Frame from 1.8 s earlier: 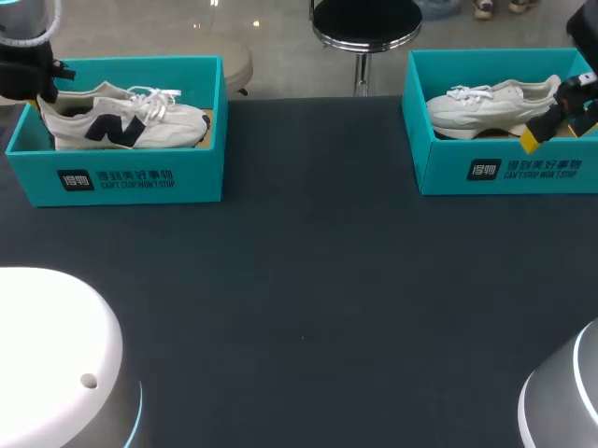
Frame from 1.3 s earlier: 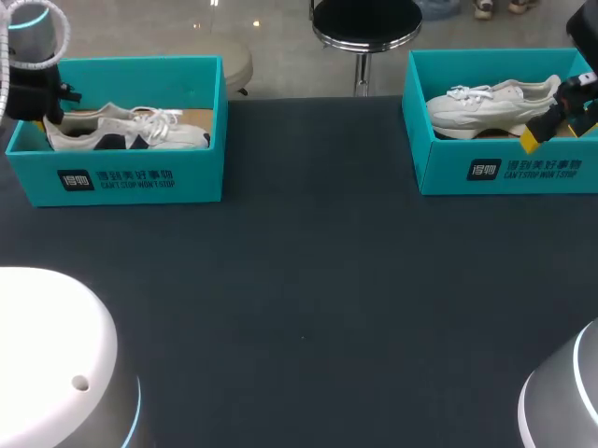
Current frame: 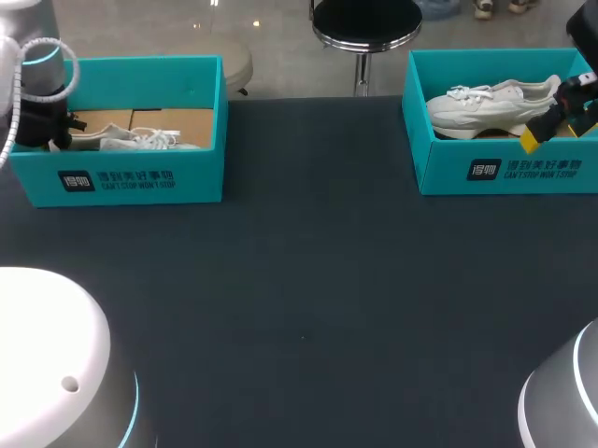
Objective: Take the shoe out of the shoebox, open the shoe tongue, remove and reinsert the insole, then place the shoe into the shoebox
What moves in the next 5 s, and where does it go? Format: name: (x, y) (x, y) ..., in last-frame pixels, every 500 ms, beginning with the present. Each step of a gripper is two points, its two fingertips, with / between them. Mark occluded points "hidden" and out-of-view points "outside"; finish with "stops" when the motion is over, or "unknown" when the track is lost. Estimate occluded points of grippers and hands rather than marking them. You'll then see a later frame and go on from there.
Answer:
left gripper: (49, 156)/(60, 154) (28, 137)/(75, 138) (20, 116)/(70, 118) stops
right gripper: (523, 148)/(573, 134) (523, 148)/(573, 134) (523, 148)/(573, 134) (523, 148)/(573, 134) (561, 122)/(596, 112) (567, 96)/(596, 90) (554, 92)/(596, 88) (552, 91)/(596, 87) (547, 84)/(596, 82) (540, 73)/(595, 73) (538, 72)/(592, 75)

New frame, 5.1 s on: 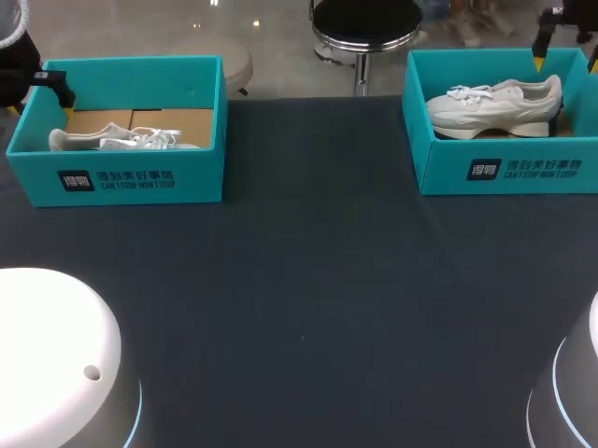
off-white sneaker: (496, 110) (496, 110) (496, 110) (496, 110) (496, 110) (496, 110) (496, 110) (496, 110) (496, 110) (495, 105) (499, 80)
right gripper: (538, 73)/(591, 76) (540, 72)/(593, 74) (542, 72)/(595, 73) (538, 75)/(589, 75) (537, 80)/(585, 78) (537, 86)/(582, 82) (537, 90)/(577, 85) (539, 93)/(572, 88) (547, 95)/(565, 91) (553, 94)/(563, 91) (560, 66)/(570, 63)

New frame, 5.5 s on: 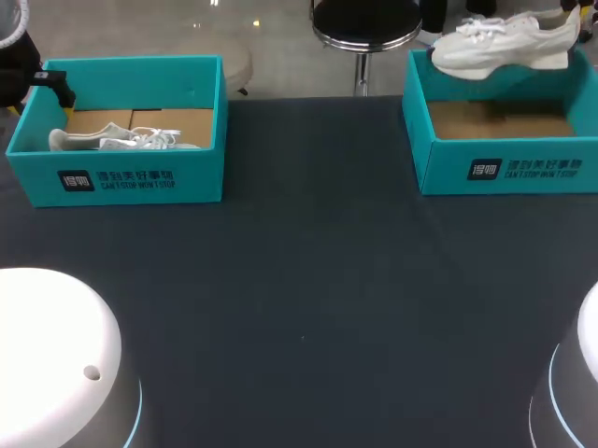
off-white sneaker: (507, 45) (509, 24) (512, 4) (506, 1) (498, 3) (486, 22) (469, 53) (463, 66) (463, 67) (435, 95) (389, 140)
right gripper: (571, 20)/(580, 17) (574, 11)/(583, 9) (577, 2)/(586, 2) (573, 0)/(582, 0) (567, 0)/(577, 0) (560, 9)/(570, 9) (552, 24)/(563, 23) (549, 31)/(561, 30) (548, 34)/(560, 32) (521, 61)/(534, 59) (478, 104)/(491, 102)

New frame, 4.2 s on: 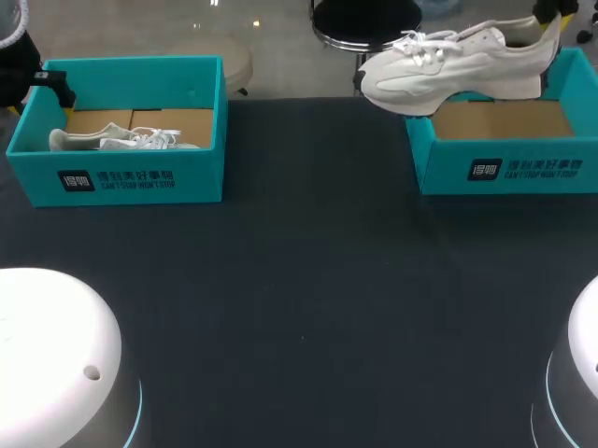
off-white sneaker: (462, 67) (417, 113) (375, 153) (361, 161) (359, 163) (347, 201) (333, 246) (325, 280) (322, 293) stops
right gripper: (548, 35)/(560, 34) (504, 78)/(517, 76) (464, 119)/(477, 116) (452, 130)/(465, 128) (449, 133)/(462, 131) (431, 175)/(444, 173) (411, 223)/(423, 221) (400, 258)/(412, 255) (396, 268)/(414, 258) (398, 261)/(425, 239) (399, 255)/(436, 221)

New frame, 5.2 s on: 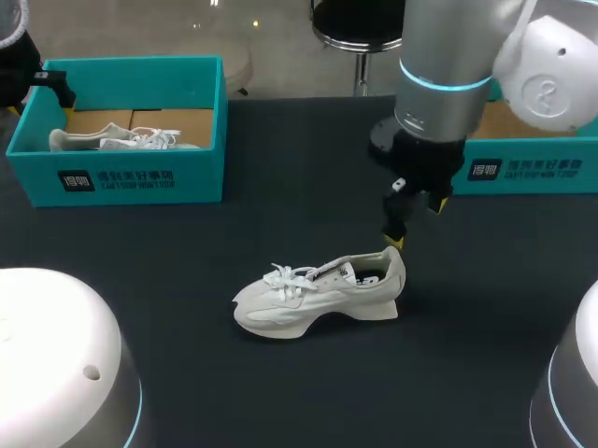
right gripper: (400, 252)/(440, 214) (420, 250)/(444, 209) (440, 249)/(448, 204) (457, 248)/(452, 201) (460, 250)/(457, 201) (468, 251)/(463, 203) (480, 253)/(471, 203) (484, 264)/(474, 213) (485, 277)/(475, 226) (484, 289)/(474, 239) (470, 295)/(461, 246)

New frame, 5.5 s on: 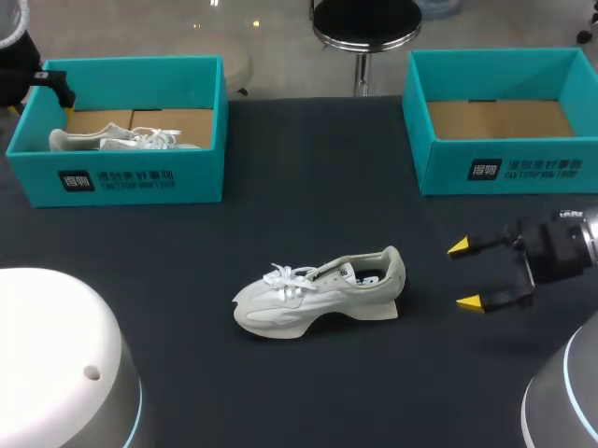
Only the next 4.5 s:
right gripper: (456, 301)/(448, 253) (442, 307)/(436, 260) (427, 308)/(423, 262) (417, 306)/(413, 260) (407, 302)/(404, 257) (397, 305)/(393, 259) (387, 310)/(385, 263) (381, 310)/(379, 265) stops

